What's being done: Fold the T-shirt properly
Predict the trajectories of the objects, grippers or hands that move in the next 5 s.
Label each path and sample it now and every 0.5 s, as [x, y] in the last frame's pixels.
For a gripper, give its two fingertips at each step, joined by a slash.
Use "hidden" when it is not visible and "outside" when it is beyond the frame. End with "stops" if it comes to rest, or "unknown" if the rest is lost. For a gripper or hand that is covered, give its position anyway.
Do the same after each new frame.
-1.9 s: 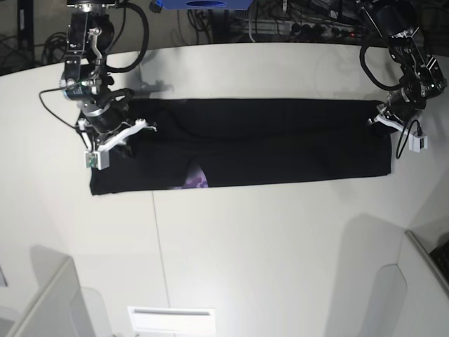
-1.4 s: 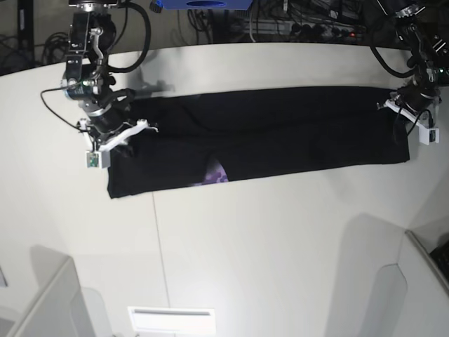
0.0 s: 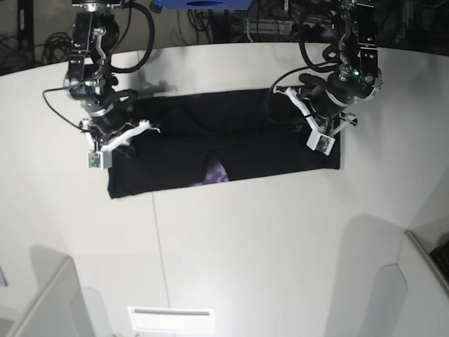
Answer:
black T-shirt with sun print: [222, 138] [218, 138] [214, 138] stops
robot's left gripper: [291, 130]/[289, 129] [258, 138]/[256, 137] [253, 140]/[251, 140] [243, 137]/[241, 136] [243, 138]/[240, 137] [234, 143]/[211, 130] [208, 144]/[186, 130] [232, 148]/[232, 148] [342, 119]/[342, 119] [329, 127]/[328, 127] [319, 139]/[318, 139]
robot's right gripper: [133, 162]/[133, 162] [133, 161]/[133, 161] [133, 161]/[133, 161] [123, 161]/[123, 160] [124, 161]/[124, 161] [124, 161]/[124, 161] [124, 162]/[124, 162] [94, 177]/[86, 173] [106, 180]/[87, 168] [122, 164]/[102, 157] [133, 160]/[113, 154]

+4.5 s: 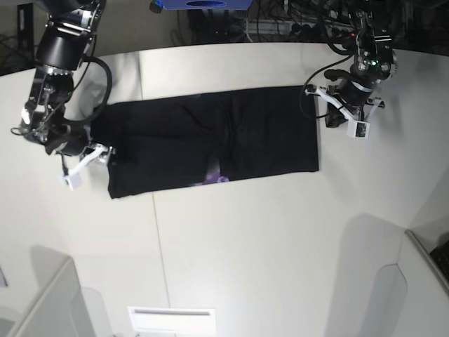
black T-shirt with sun print: [212, 138] [212, 138] [212, 138] [217, 138] [222, 137] [227, 136] [230, 135] [228, 134] [228, 132] stops
robot's left gripper: [329, 127]/[328, 127] [319, 139]/[318, 139] [310, 145]/[309, 145] [293, 153]/[293, 153] [294, 151]/[294, 151] [296, 143]/[296, 143] [284, 141]/[284, 141] [270, 144]/[270, 144] [272, 141]/[271, 141] [305, 133]/[304, 133] [311, 105]/[311, 105]
robot's right gripper: [122, 164]/[102, 157] [133, 160]/[113, 154] [125, 160]/[123, 160] [120, 163]/[118, 163] [163, 168]/[161, 168] [197, 161]/[195, 161] [226, 159]/[224, 160] [230, 166]/[228, 166] [243, 154]/[241, 154] [253, 143]/[251, 143] [249, 143]/[247, 143]

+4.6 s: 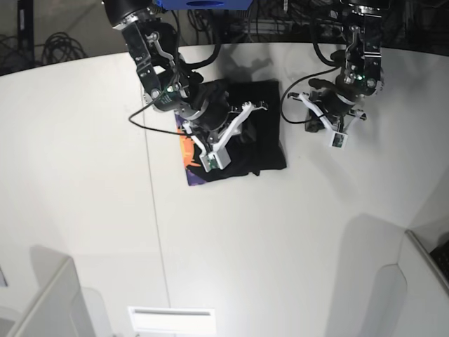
black T-shirt with sun print: [229, 130] [230, 130] [230, 130] [231, 128] [232, 125] [232, 125] [232, 125] [232, 125] [232, 125] [235, 121] [238, 118]
robot's left gripper: [306, 130]/[306, 130] [311, 102]/[311, 102] [322, 97]/[322, 97] [335, 97]/[335, 97] [336, 97]/[336, 97] [316, 113]/[315, 113] [323, 133]/[293, 131] [287, 136]/[259, 134] [269, 142]/[248, 141] [260, 136]/[255, 135] [264, 140]/[259, 135]
robot's right gripper: [252, 144]/[250, 144] [248, 145]/[246, 145] [253, 145]/[234, 146] [279, 150]/[260, 153] [314, 148]/[294, 158] [223, 161]/[223, 161] [203, 158]/[203, 158] [175, 159]/[175, 159] [163, 164]/[163, 164] [131, 157]/[131, 157] [131, 145]/[131, 145]

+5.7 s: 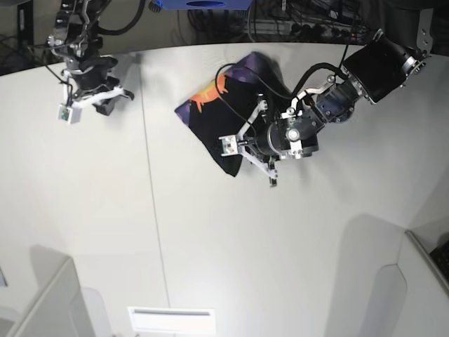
black T-shirt with sun print: [237, 113] [240, 118] [236, 118] [234, 117] [233, 120] [234, 127] stops
robot's left gripper: [246, 144]/[245, 137] [234, 146]/[235, 139] [220, 141]/[221, 134] [221, 141]/[222, 134] [218, 149]/[222, 132] [216, 170]/[222, 146] [194, 186]/[199, 160] [216, 194]/[215, 183] [275, 139]/[275, 139] [290, 66]/[290, 66] [294, 7]/[294, 7]
robot's right gripper: [105, 117]/[105, 117] [107, 106]/[106, 106] [112, 100]/[112, 100] [113, 100]/[113, 100] [113, 101]/[113, 101] [114, 100]/[114, 100] [113, 100]/[113, 100] [107, 104]/[107, 104] [91, 100]/[91, 100] [105, 54]/[105, 54] [107, 4]/[107, 4]

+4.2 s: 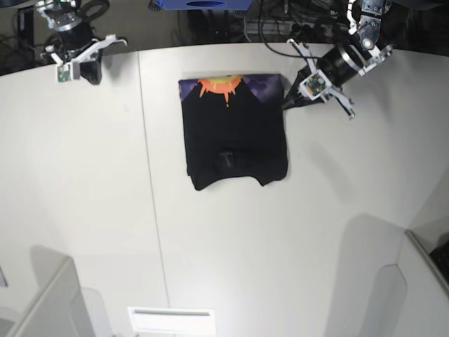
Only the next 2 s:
robot's left gripper: [282, 105]/[282, 105] [290, 40]/[290, 40] outside outside outside
robot's right gripper: [95, 87]/[94, 87] [107, 36]/[107, 36] outside outside outside

